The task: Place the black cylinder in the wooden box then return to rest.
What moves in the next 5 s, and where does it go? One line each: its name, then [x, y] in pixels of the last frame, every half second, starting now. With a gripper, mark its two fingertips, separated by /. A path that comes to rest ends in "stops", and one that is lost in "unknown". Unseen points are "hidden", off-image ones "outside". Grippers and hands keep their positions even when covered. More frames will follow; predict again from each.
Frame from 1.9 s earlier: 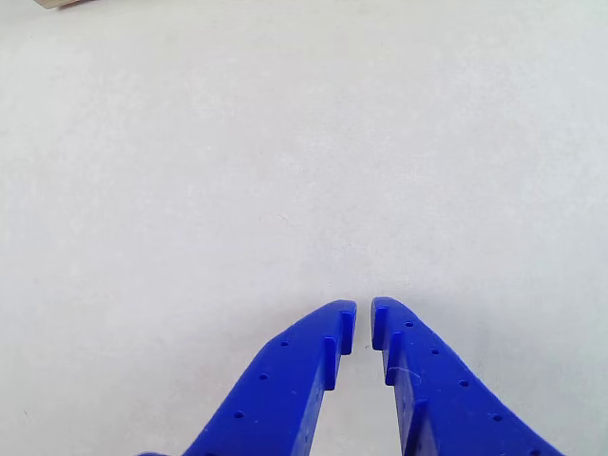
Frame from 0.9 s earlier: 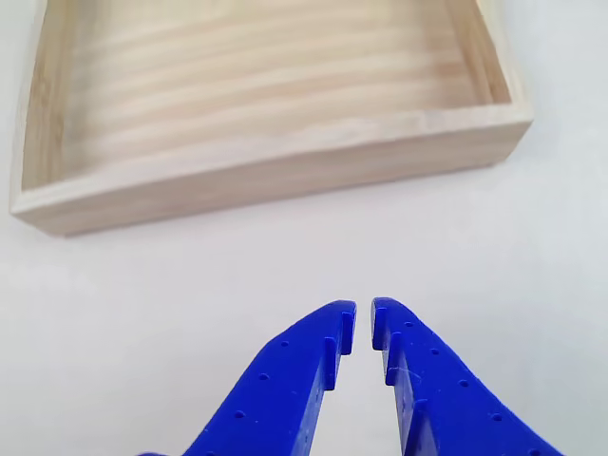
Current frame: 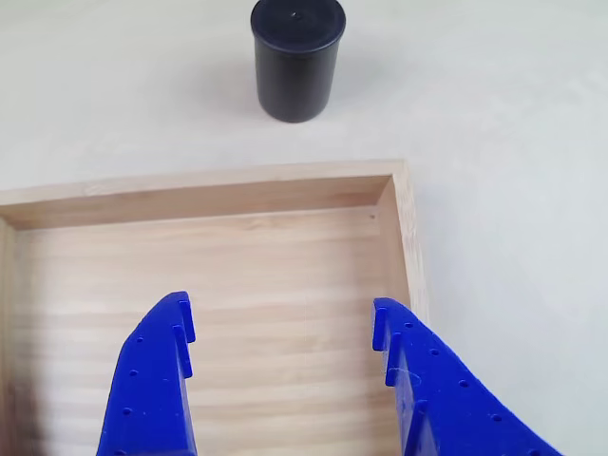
black cylinder: [296, 56] [259, 135] [270, 203] [287, 240] [272, 262] [240, 283] [231, 291] [272, 325] [282, 340] [287, 340] [294, 340]
blue gripper: [183, 294]/[376, 300] [156, 296]/[376, 300] [148, 297]/[376, 300] [148, 297]/[376, 300] [147, 298]/[376, 300] [145, 298]/[376, 300] [144, 298]/[376, 300] [144, 298]/[376, 300] [149, 297]/[376, 300] [184, 295]/[378, 300] [204, 294]/[381, 300]

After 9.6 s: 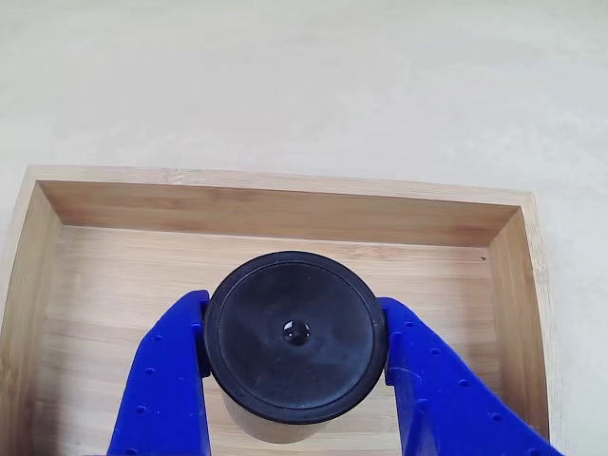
black cylinder: [295, 346] [295, 346] [291, 350] [297, 359] [304, 369] [311, 378] [326, 277] [342, 152] hidden hidden hidden
blue gripper: [205, 294]/[381, 300] [205, 294]/[381, 300] [192, 294]/[377, 300] [179, 294]/[377, 300] [167, 295]/[377, 300] [154, 295]/[376, 300] [161, 295]/[376, 300] [329, 300]/[376, 300] [341, 302]/[376, 300] [354, 304]/[376, 300] [356, 304]/[376, 300]

